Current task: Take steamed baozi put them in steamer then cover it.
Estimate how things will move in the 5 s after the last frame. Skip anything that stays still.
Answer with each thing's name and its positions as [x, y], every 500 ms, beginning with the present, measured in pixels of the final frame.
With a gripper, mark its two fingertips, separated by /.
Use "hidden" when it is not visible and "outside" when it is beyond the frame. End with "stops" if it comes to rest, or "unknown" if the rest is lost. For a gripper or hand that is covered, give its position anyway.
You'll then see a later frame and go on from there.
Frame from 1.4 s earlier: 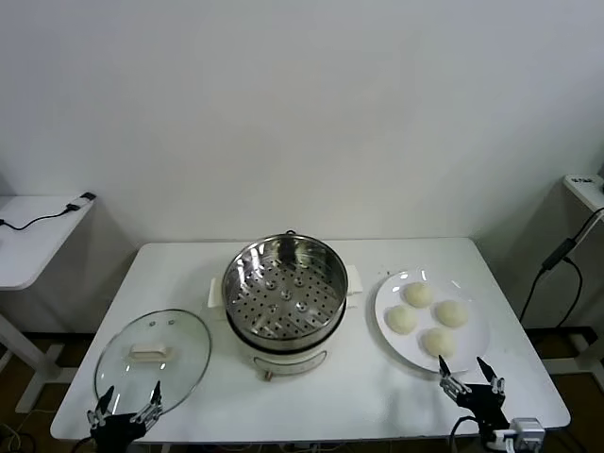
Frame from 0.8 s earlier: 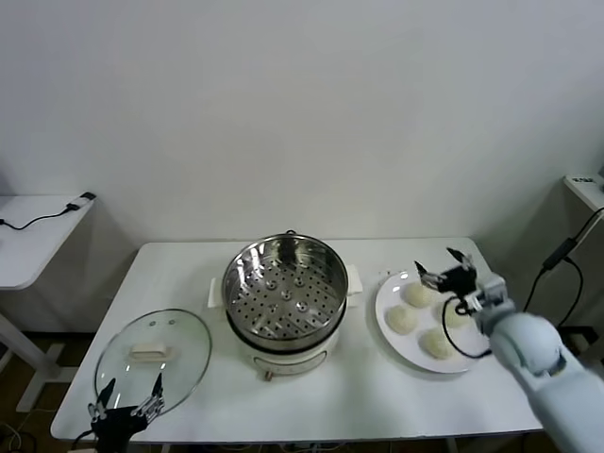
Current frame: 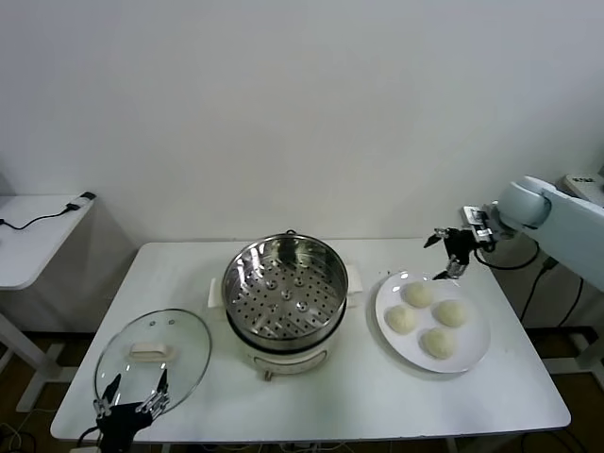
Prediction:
white baozi: [418, 294] [418, 294] [418, 294] [408, 281] [382, 248] [353, 226] [310, 254] [287, 267] stops
robot's right gripper: [433, 258]/[444, 290] [429, 273]/[440, 302] [420, 278]/[428, 306] [421, 283]/[426, 303] [403, 244]/[412, 264] [314, 228]/[338, 242] [285, 256]/[309, 260] [270, 262]/[298, 266] [292, 230]/[326, 244] [397, 247]/[417, 278] [413, 291]/[422, 323]

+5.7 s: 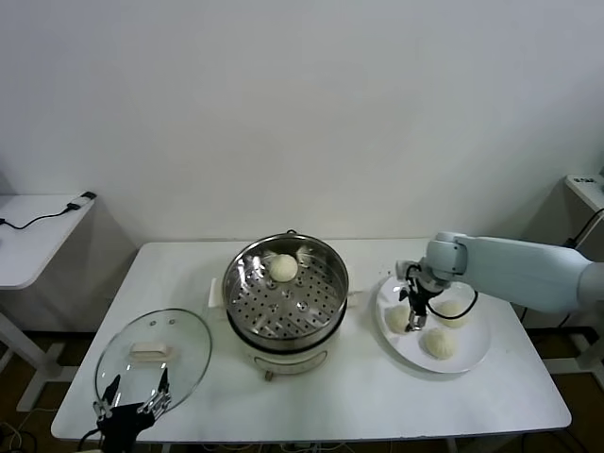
white baozi: [401, 319] [402, 311] [392, 260] [307, 249] [263, 280] [252, 293] stops
robot's left gripper: [119, 376]/[165, 369] [120, 376]/[166, 368] [122, 370]/[168, 363] stops
robot's right gripper: [404, 301]/[408, 332] [406, 305]/[409, 327] [384, 238]/[387, 261] [293, 240]/[296, 267] [261, 271]/[264, 297] [253, 274]/[257, 309] [333, 243]/[342, 276] [436, 290]/[447, 324] [449, 320]/[459, 355] [443, 327]/[450, 361] [440, 325]/[446, 353]

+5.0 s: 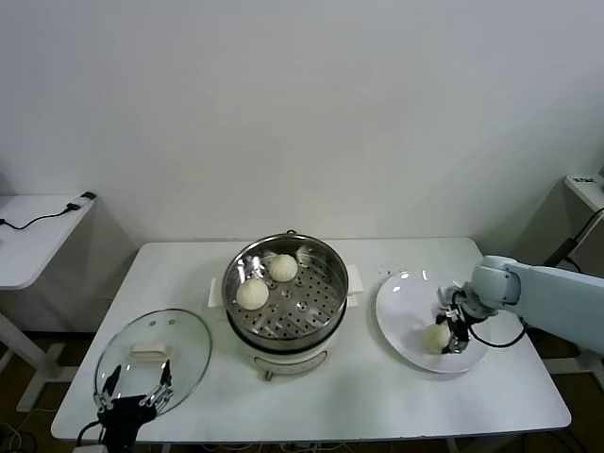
white baozi: [438, 338] [422, 282] [342, 267] [298, 301] [284, 313] [277, 319] stops
white baozi: hidden [452, 313] [452, 313] [452, 313] [452, 313] [452, 313] [452, 313] [452, 313] [452, 312] [451, 307] [425, 282]
robot's right gripper: [440, 325]/[446, 353] [413, 263]/[426, 290] [324, 260]/[356, 276] [278, 298]/[310, 301] [262, 314]/[294, 317] [275, 290]/[314, 298] [404, 240]/[432, 267] [455, 278]/[472, 309] [456, 295]/[467, 326] [451, 299]/[459, 325] [438, 266]/[445, 292]

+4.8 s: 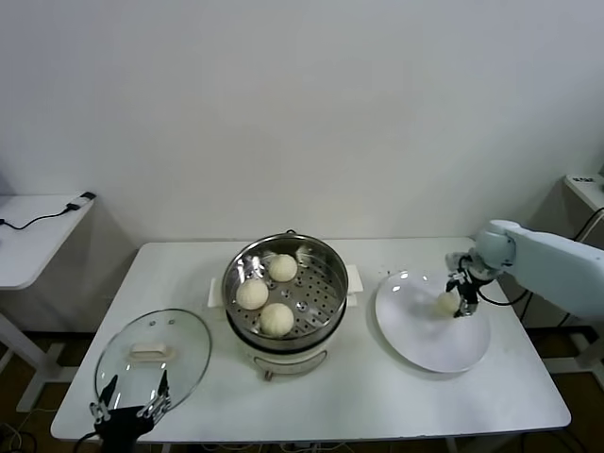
white baozi: [450, 304] [388, 248] [356, 253] [332, 274] [312, 291] stops
robot's left gripper: [116, 376]/[165, 370] [123, 370]/[171, 365] [123, 372]/[170, 366] [122, 373]/[170, 368] [122, 372]/[170, 367] [120, 369]/[168, 364] [117, 356]/[166, 351] [113, 344]/[162, 341] [97, 341]/[149, 343] [96, 353]/[129, 369] [121, 347]/[140, 365]
robot's right gripper: [450, 291]/[457, 316] [391, 228]/[398, 256] [326, 248]/[331, 278] [320, 272]/[324, 301] [315, 272]/[319, 307] [322, 201]/[315, 235] [388, 157]/[363, 183] [432, 208]/[401, 222] [463, 328]/[430, 334] [480, 349]/[446, 350] [489, 355]/[453, 354]

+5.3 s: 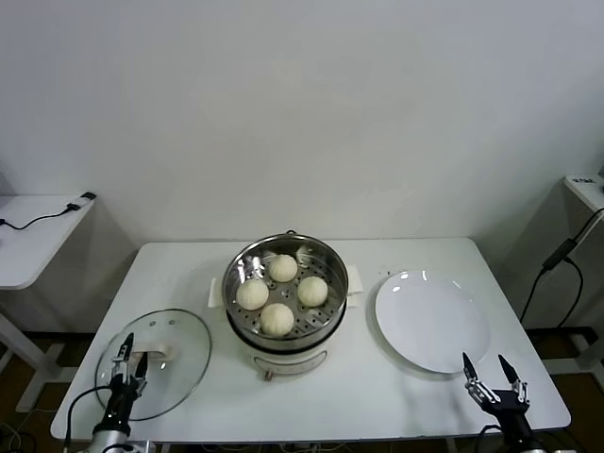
glass lid with white handle: [153, 363] [153, 363] [150, 335] [147, 307] [156, 285] [210, 283] [264, 282] [286, 283] [286, 285] stops
robot's left gripper: [131, 335]/[145, 353] [134, 332]/[142, 345] [134, 337]/[135, 339] [101, 304]/[103, 306] [130, 250]/[132, 252] [207, 247]/[209, 250] [252, 244]/[253, 246] [274, 246]/[275, 249] [274, 251]/[275, 254] stops
robot's right gripper: [496, 359]/[460, 356] [497, 365]/[461, 361] [499, 364]/[462, 360] [506, 362]/[467, 358] [502, 357]/[463, 356] [493, 356]/[453, 356] [497, 359]/[457, 359] [509, 368]/[467, 367] [513, 370]/[470, 368] [511, 369]/[469, 368] [507, 368]/[465, 367]

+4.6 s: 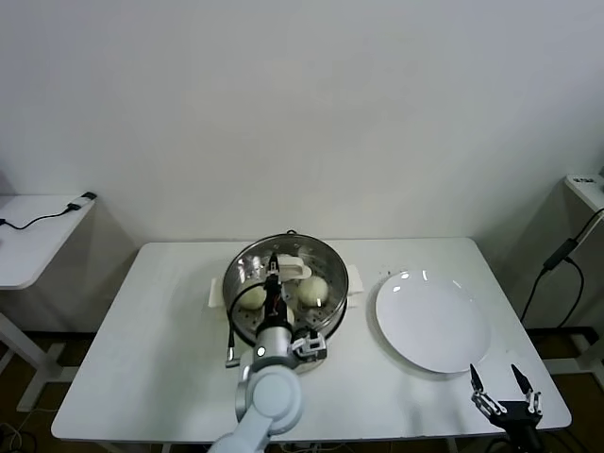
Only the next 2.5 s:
robot's left gripper: [273, 254]/[273, 256] [272, 254]/[273, 259] [270, 253]/[279, 275] [228, 263]/[261, 286] [140, 303]/[185, 309] [131, 329]/[173, 329]
robot's right gripper: [510, 369]/[468, 368] [506, 368]/[465, 367] [496, 364]/[456, 365] [492, 355]/[451, 357] [487, 357]/[448, 357] [486, 361]/[447, 361]

